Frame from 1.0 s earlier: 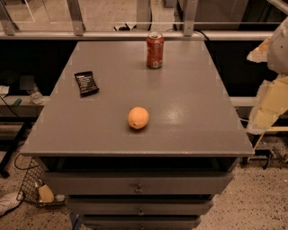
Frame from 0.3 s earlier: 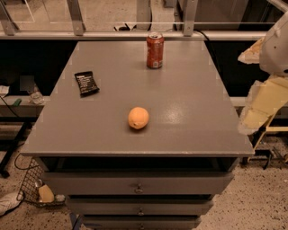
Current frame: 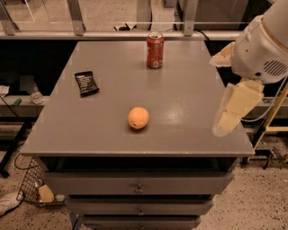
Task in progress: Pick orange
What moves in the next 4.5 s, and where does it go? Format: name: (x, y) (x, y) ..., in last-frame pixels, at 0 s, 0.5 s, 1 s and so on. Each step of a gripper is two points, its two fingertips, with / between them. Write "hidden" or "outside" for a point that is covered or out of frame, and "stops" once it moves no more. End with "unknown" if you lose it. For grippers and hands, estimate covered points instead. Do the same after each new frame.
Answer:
orange: (138, 118) (138, 118) (138, 118) (138, 118) (138, 118) (138, 118) (138, 118) (138, 115) (137, 111) (138, 105)
robot gripper: (219, 133)/(211, 62) (179, 135)/(169, 67) (155, 135)/(146, 73) (141, 134)/(132, 80) (137, 135)/(129, 87) (140, 136)/(131, 90) (142, 136)/(132, 92) (139, 130)/(132, 97) (135, 124)/(133, 102) (136, 117)/(133, 96)

